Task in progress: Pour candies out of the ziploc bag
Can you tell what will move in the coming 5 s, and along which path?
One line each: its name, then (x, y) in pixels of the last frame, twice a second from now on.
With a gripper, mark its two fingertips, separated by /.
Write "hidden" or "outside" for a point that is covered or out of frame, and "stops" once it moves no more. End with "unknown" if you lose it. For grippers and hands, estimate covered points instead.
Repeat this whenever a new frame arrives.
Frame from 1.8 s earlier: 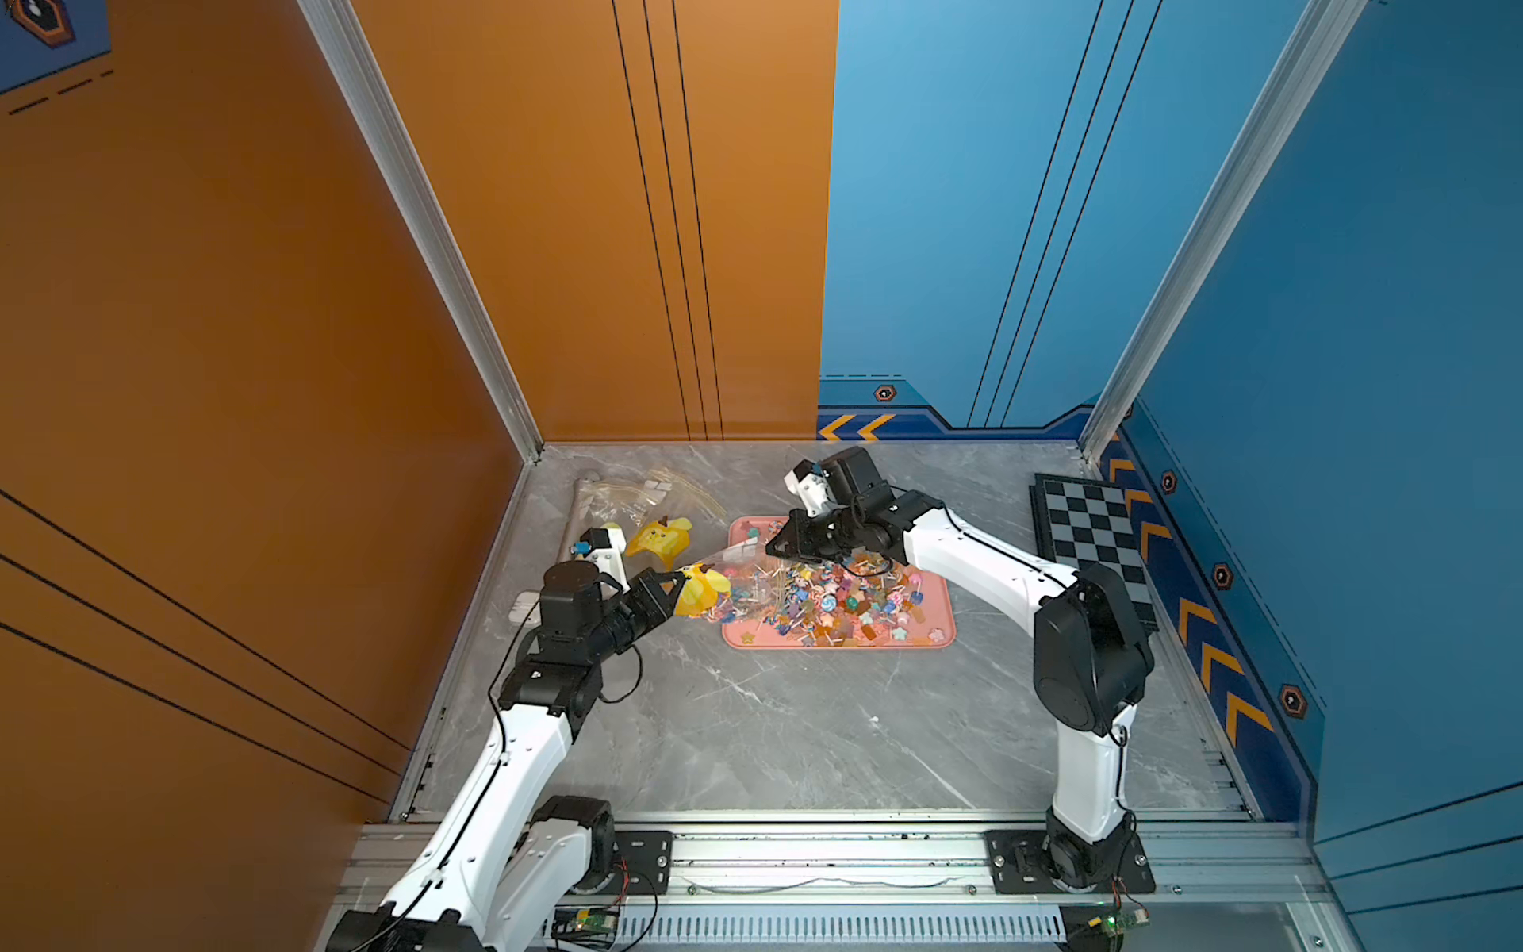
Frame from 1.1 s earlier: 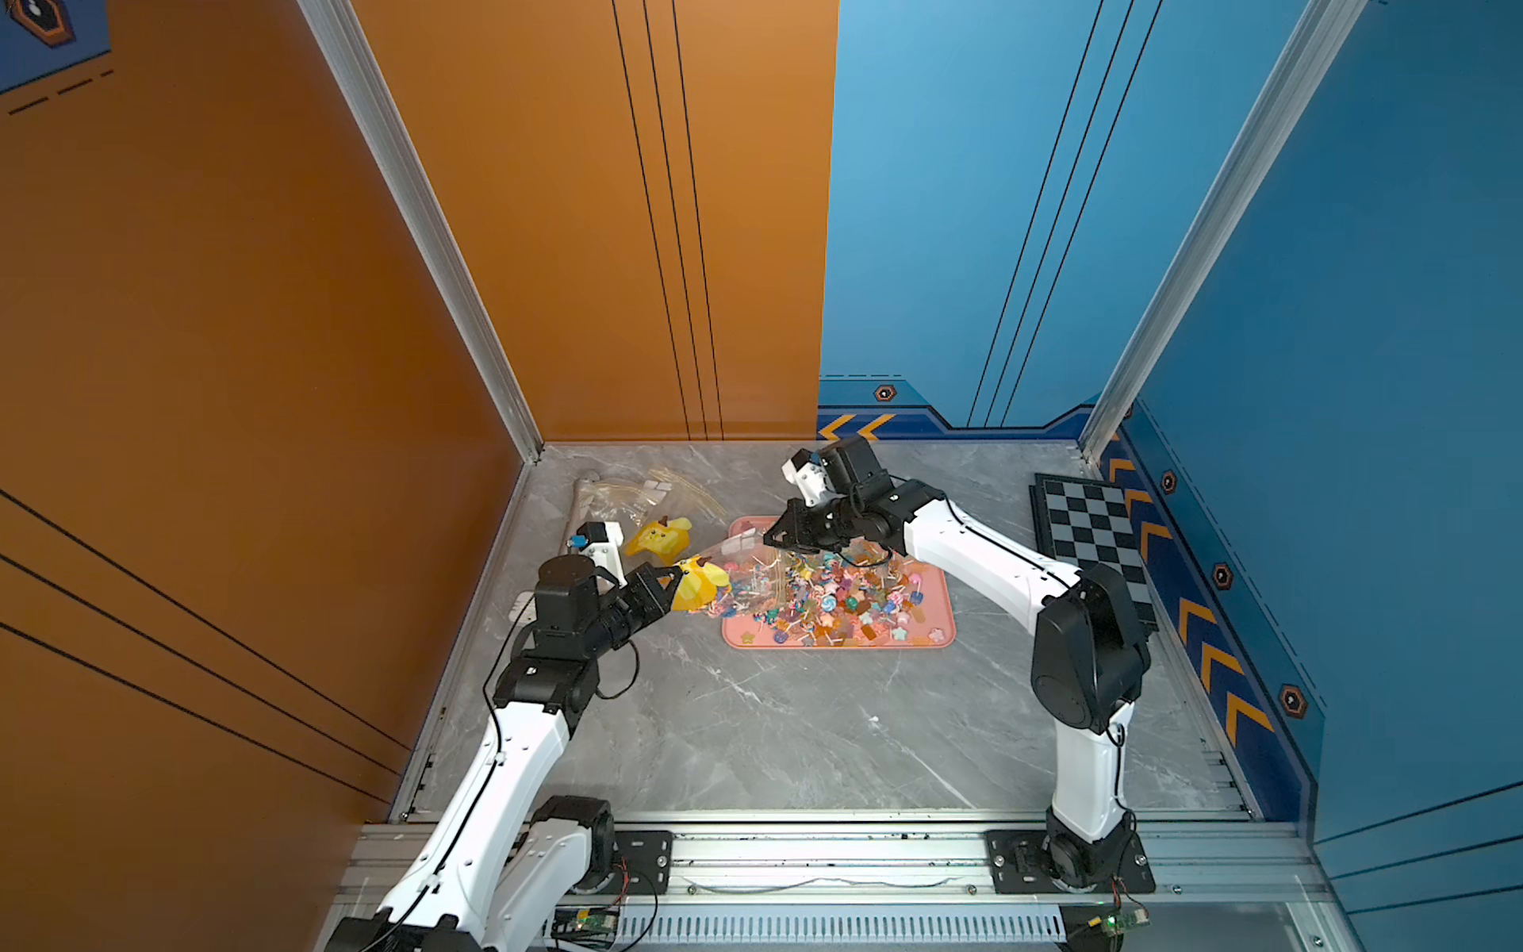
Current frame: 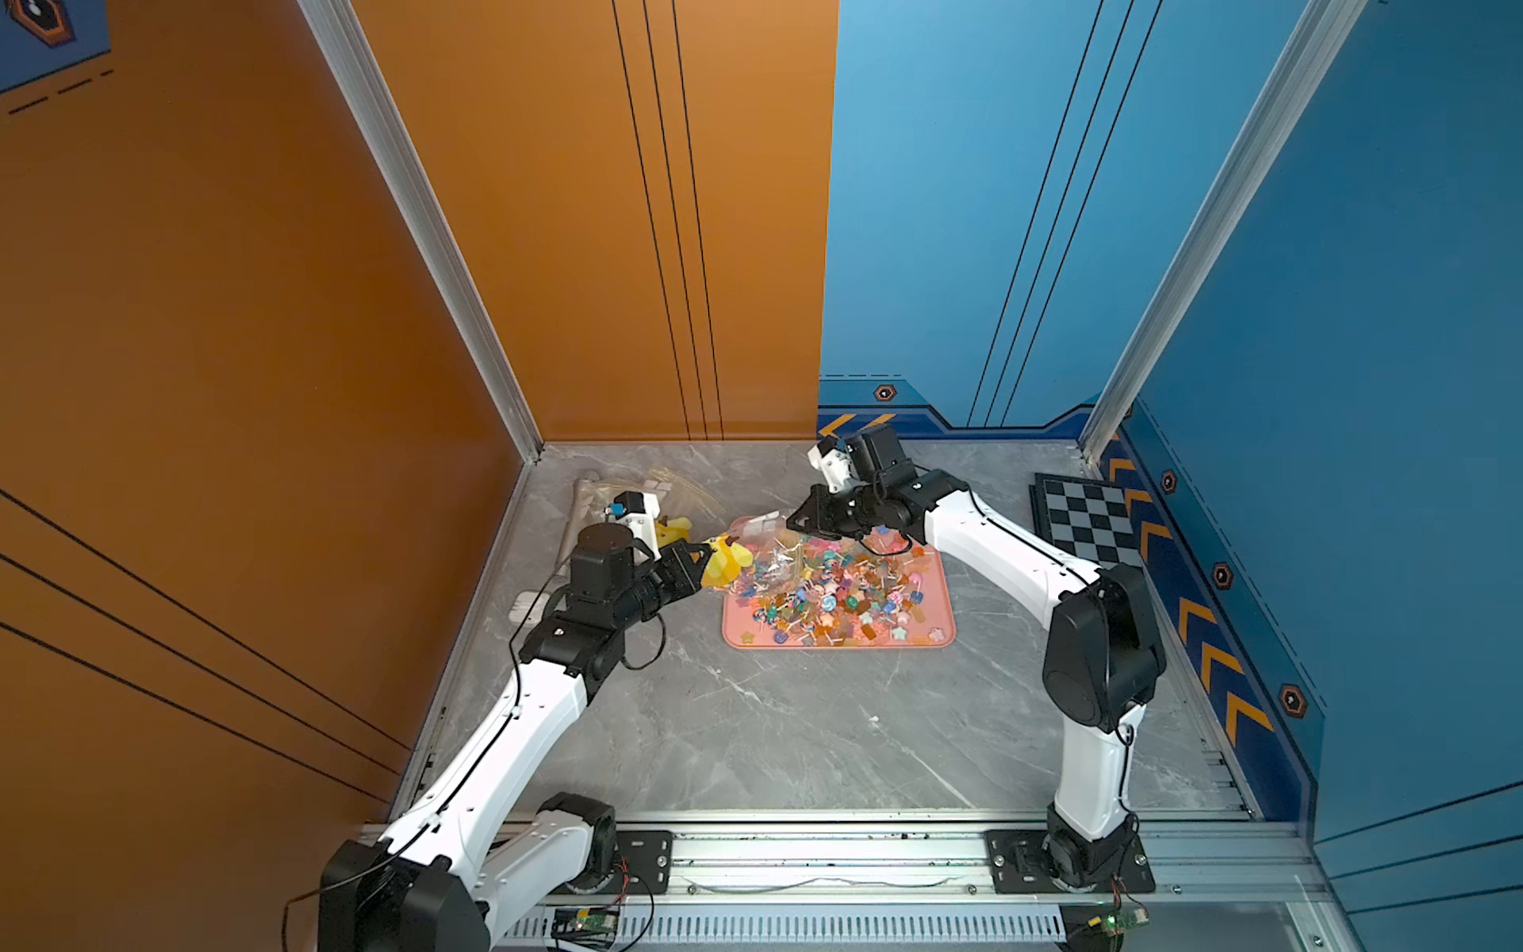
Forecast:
clear ziploc bag with yellow print: (757, 559) (778, 547) (789, 549) (800, 551) (812, 552) (829, 549) (845, 555) (855, 561) (857, 559) (858, 552) (861, 547)
robot's left gripper: (710, 549)/(711, 549) (736, 531)/(737, 531) (738, 535)/(739, 535) (737, 537)/(738, 537) (757, 540)/(758, 540) (772, 542)/(773, 541) (796, 538)/(796, 538) (801, 539)/(802, 539) (803, 537)/(803, 537) (808, 523)/(809, 523) (810, 522)/(811, 522)
robot's right gripper: (790, 523)/(790, 523) (810, 516)/(811, 516) (816, 501)/(817, 502) (821, 508)/(821, 509) (849, 516)/(850, 516) (867, 519)/(867, 519) (890, 525)/(891, 525) stops

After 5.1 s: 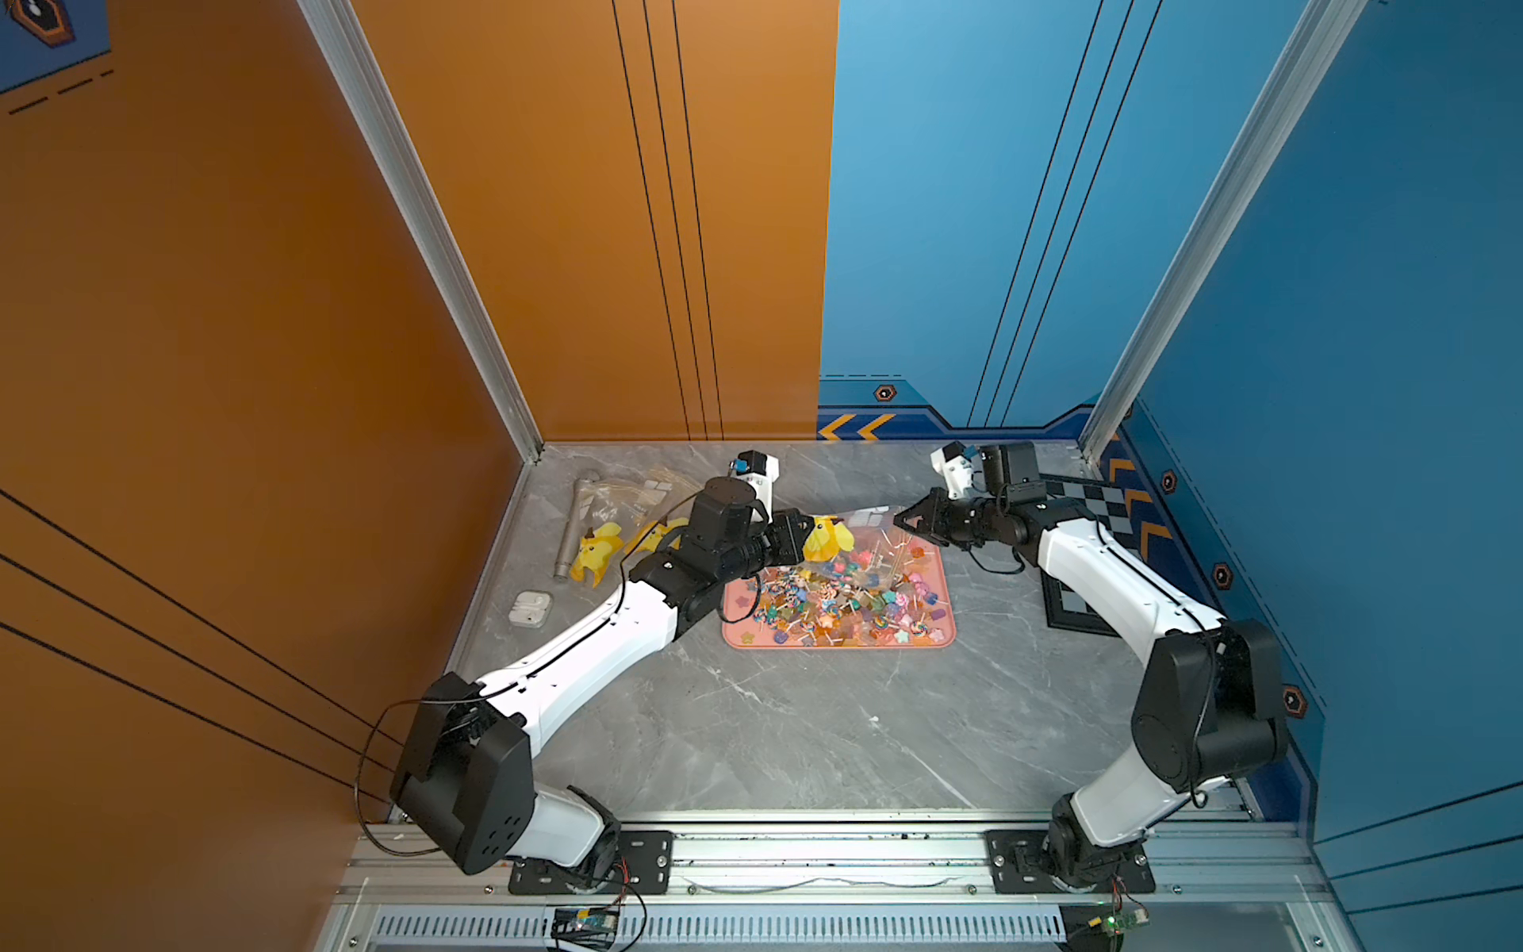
clear ziploc bag with yellow print: (861, 547) (861, 540) (861, 533) (859, 528) (857, 526) (842, 519) (811, 528) (802, 528) (794, 529) (785, 531) (769, 533)
robot's left gripper: (810, 521)/(811, 521) (812, 515)/(813, 515) (813, 507)/(813, 507) (811, 503)/(812, 503) (807, 501)/(808, 501) (787, 495)/(788, 495) (757, 505)/(758, 504) (747, 508)/(747, 508) (740, 504)/(741, 504) (730, 510)/(731, 510) (710, 513)/(711, 513)
robot's right gripper: (898, 520)/(899, 520) (898, 510)/(898, 511) (893, 502)/(894, 503) (891, 496)/(891, 496) (889, 493)/(889, 493) (877, 487)/(878, 488) (847, 496)/(848, 497) (832, 500)/(833, 500) (828, 495)/(828, 496) (817, 499)/(818, 499) (802, 501)/(803, 502)

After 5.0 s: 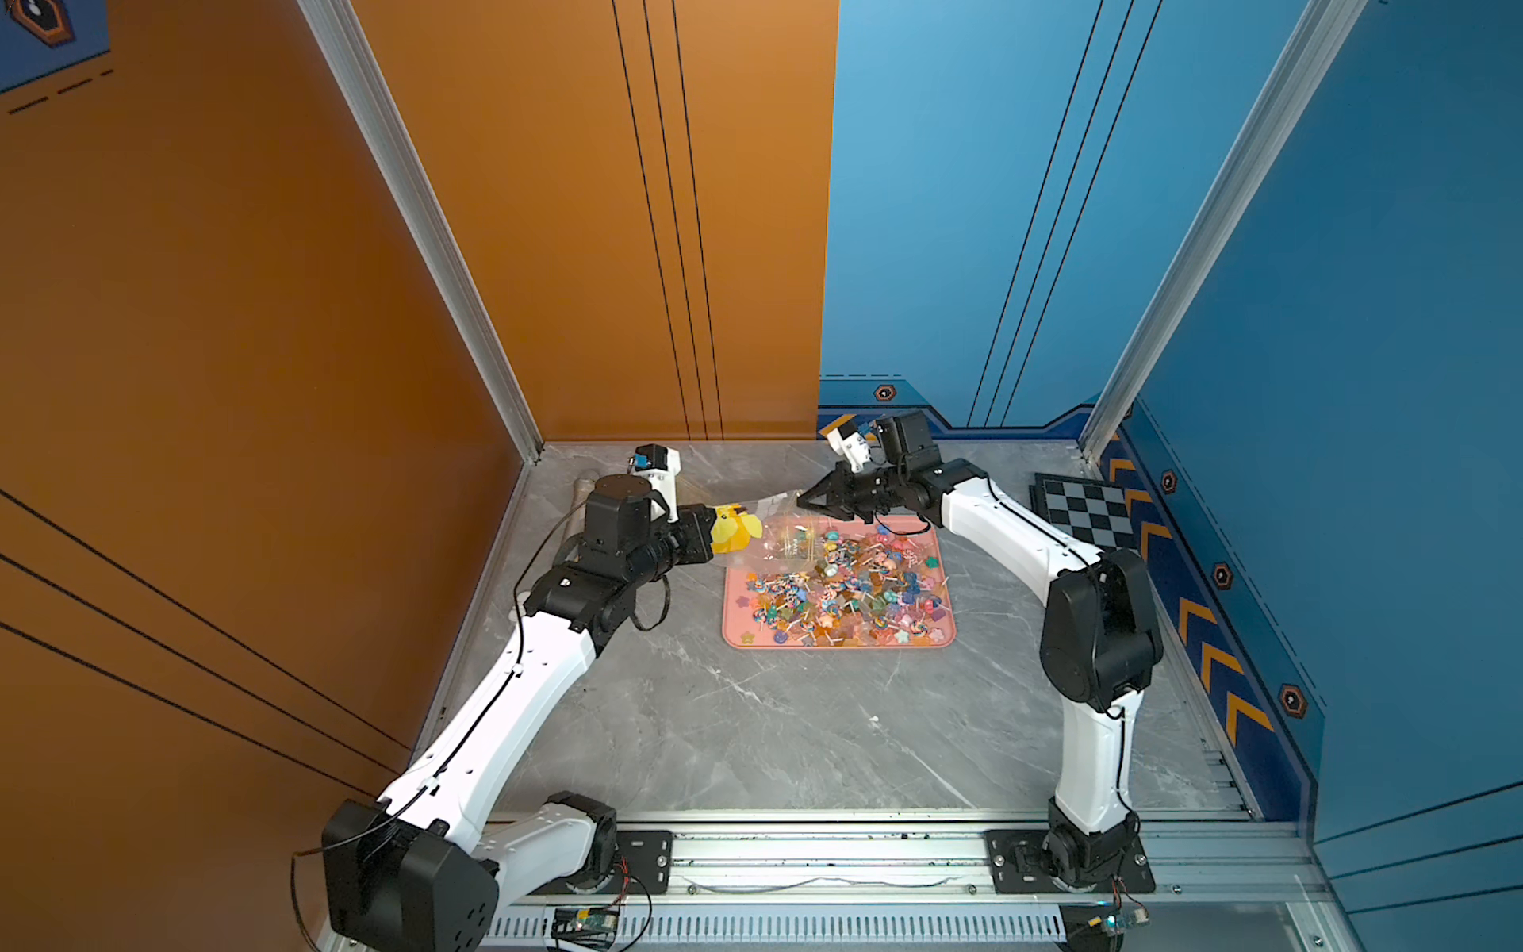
clear ziploc bag with yellow print: (769, 533) (757, 545) (757, 555) (764, 547) (771, 531) (771, 531) (770, 530) (765, 523) (769, 510) (758, 503) (757, 515)
robot's left gripper: (710, 513)/(711, 513) (703, 525)/(703, 525) (714, 533)/(715, 533) (720, 546)/(734, 546) (702, 548)/(731, 547) (697, 524)/(731, 517) (708, 517)/(741, 508) (728, 510)/(729, 509) (730, 497)/(731, 497) (721, 495)/(722, 495) (724, 514)/(725, 514)
robot's right gripper: (802, 501)/(803, 502) (789, 511)/(789, 511) (783, 528)/(783, 528) (794, 529)/(794, 530) (803, 533)/(804, 533) (804, 537)/(805, 538) (799, 540)/(800, 540) (797, 541)/(797, 541) (787, 512)/(788, 512) (790, 498)/(791, 499) (823, 496)/(827, 511)

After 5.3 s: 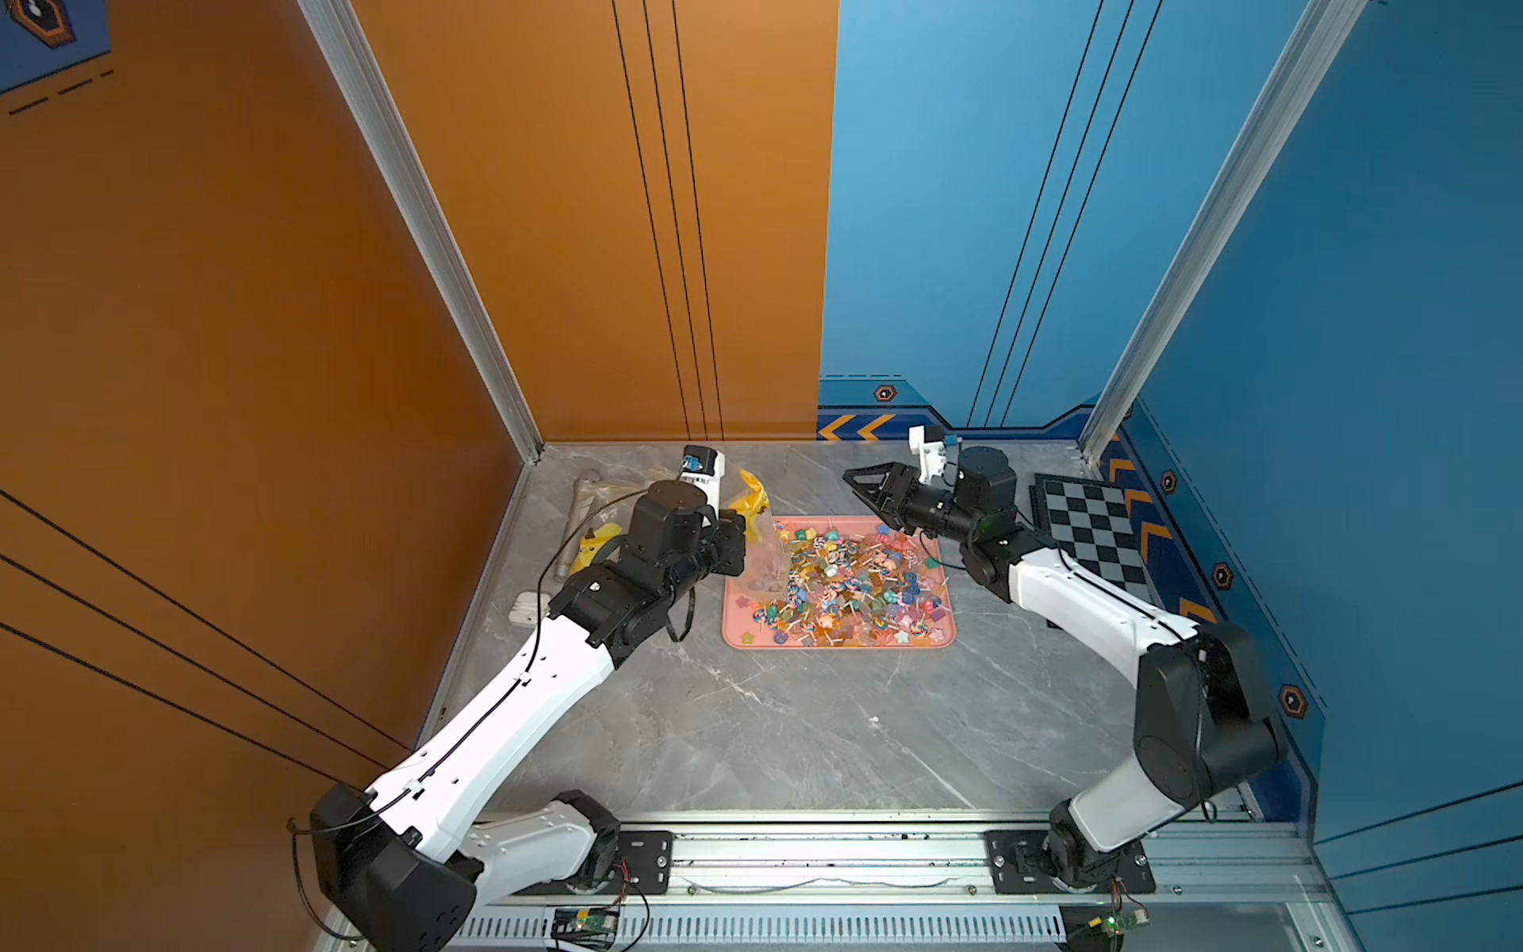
clear ziploc bag with yellow print: (759, 531) (771, 536) (779, 538) (748, 501) (731, 472) (708, 446) (670, 454) (631, 502) (632, 509) stops
robot's left gripper: (735, 516)/(736, 516) (763, 517)/(764, 518) (763, 517)/(764, 517) (716, 489)/(716, 489) (689, 455)/(690, 455) (683, 462)/(683, 462) (613, 410)/(613, 409) (581, 521)/(581, 520) (583, 541)/(586, 535) (572, 559)/(587, 535) (569, 541)/(595, 514)
robot's right gripper: (846, 475)/(854, 488) (866, 496)/(879, 508) (877, 503)/(891, 514) (884, 505)/(898, 516) (903, 506)/(917, 518) (903, 509)/(917, 521) (905, 510)/(920, 522) (902, 524)/(918, 535) stops

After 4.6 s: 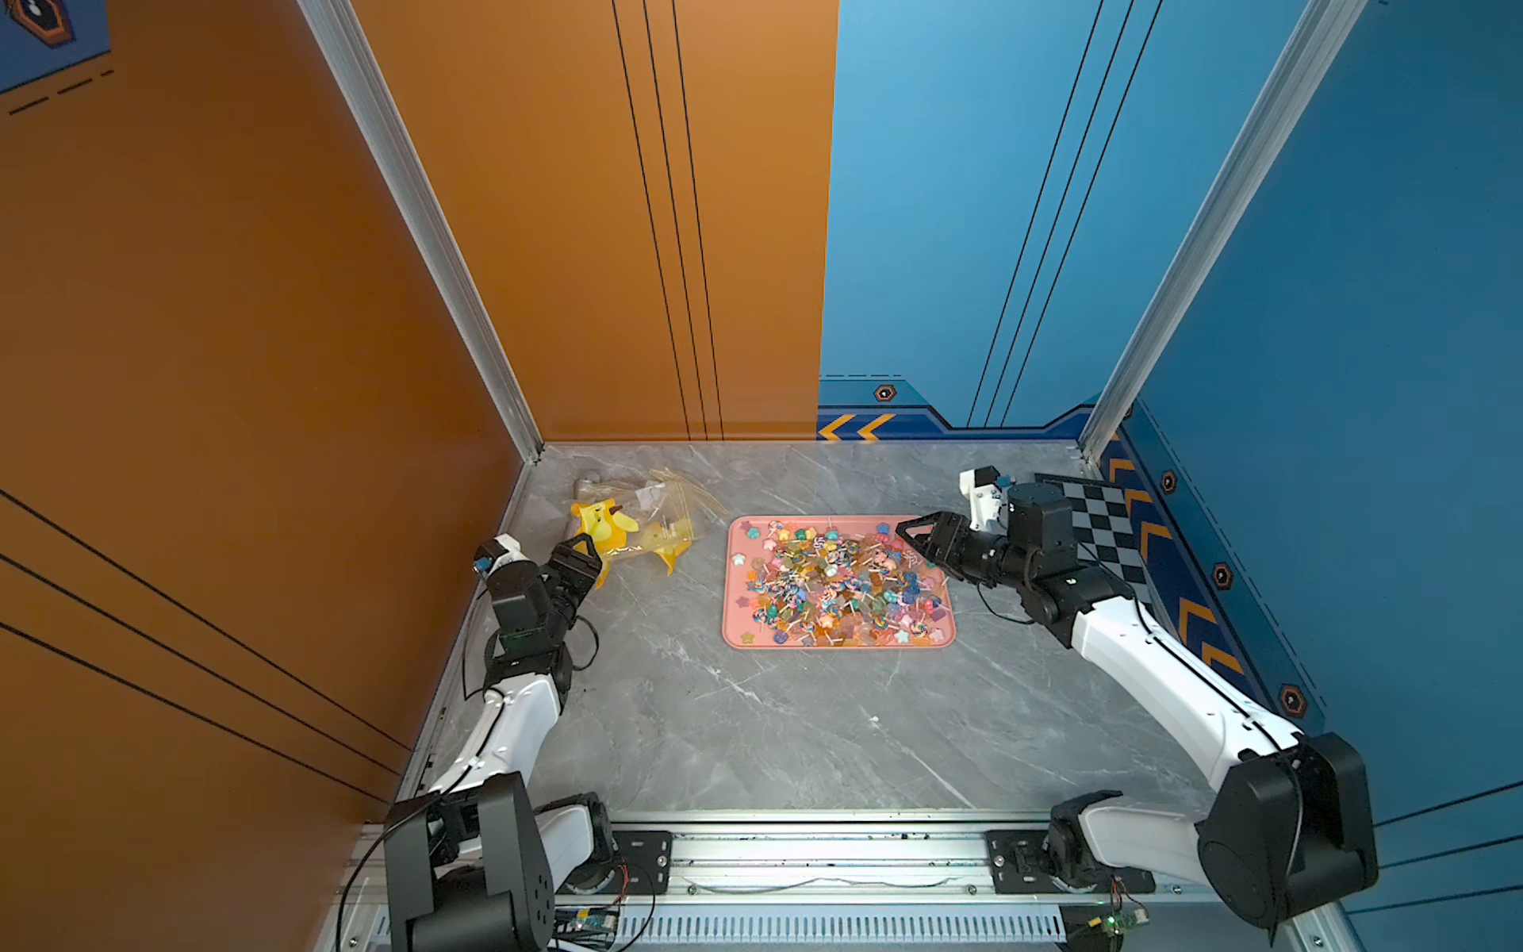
robot's left gripper: (571, 563)/(588, 537) (588, 533)/(616, 508) (630, 540)/(658, 517) (632, 548)/(658, 525) (629, 543)/(653, 520) (627, 525)/(650, 501) (632, 535)/(655, 512) (637, 546)/(660, 523) (637, 531)/(662, 508) (624, 494)/(658, 471) (614, 480)/(658, 462)

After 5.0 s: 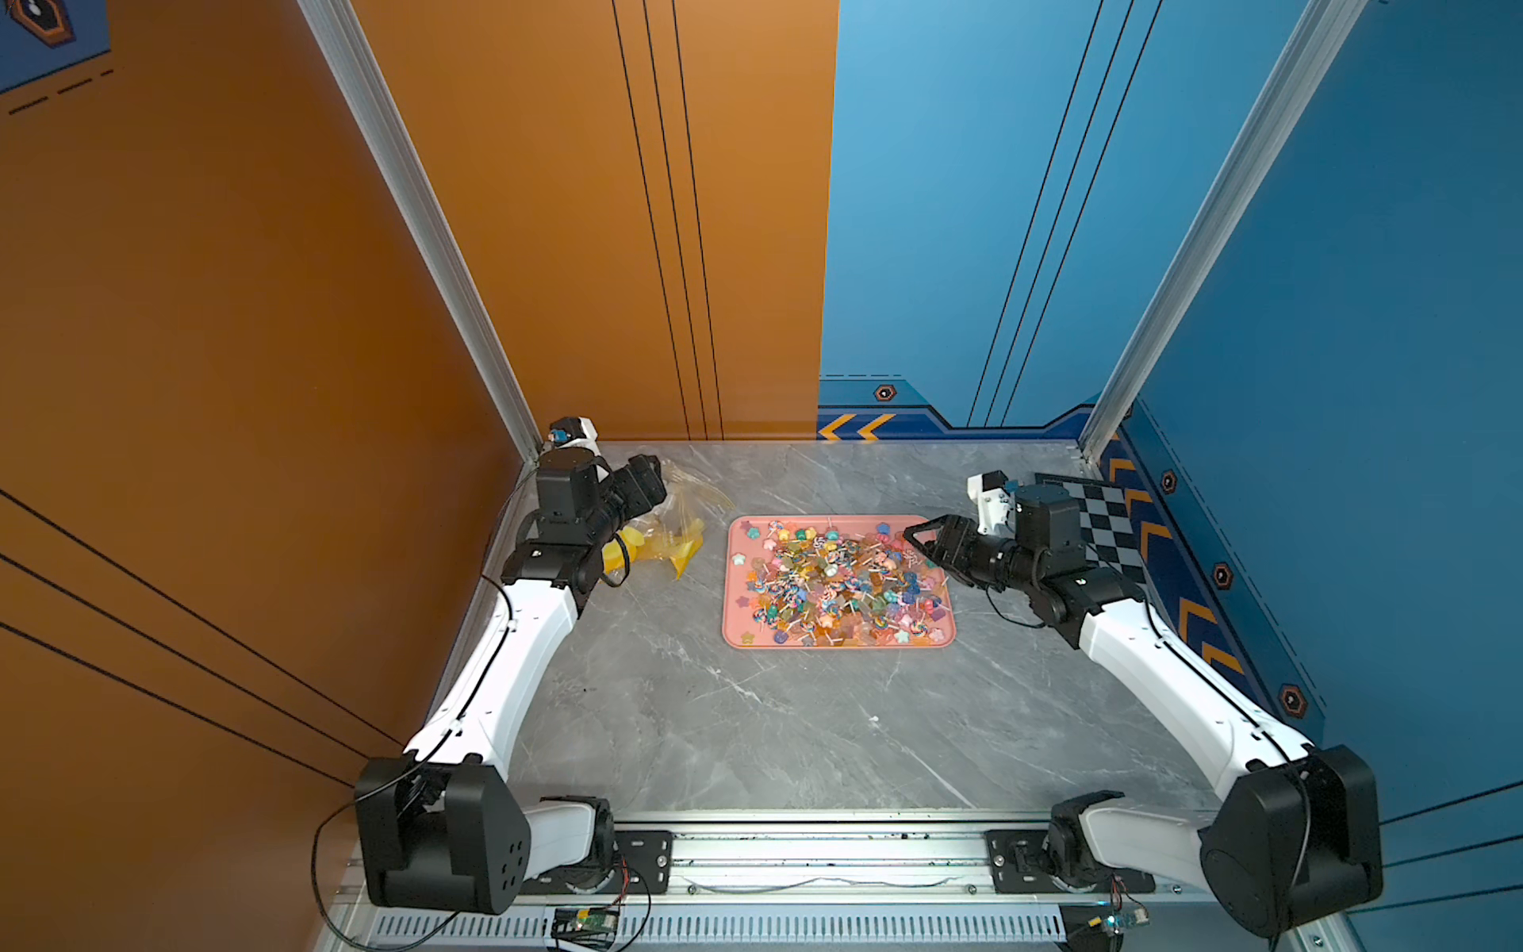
robot's left gripper: (614, 480)/(658, 462) (610, 503)/(662, 492) (606, 518)/(668, 513) (590, 540)/(661, 535) (580, 573)/(651, 569) (587, 605)/(657, 606) (582, 626)/(650, 628) (580, 647)/(646, 648) (603, 639)/(666, 646) stops
robot's right gripper: (906, 533)/(924, 546) (916, 531)/(937, 544) (927, 534)/(968, 554) (948, 546)/(997, 566) (987, 589)/(1050, 605) (1006, 615)/(1074, 627) (995, 628)/(1065, 630) (998, 633)/(1070, 637) (993, 637)/(1065, 638) stops

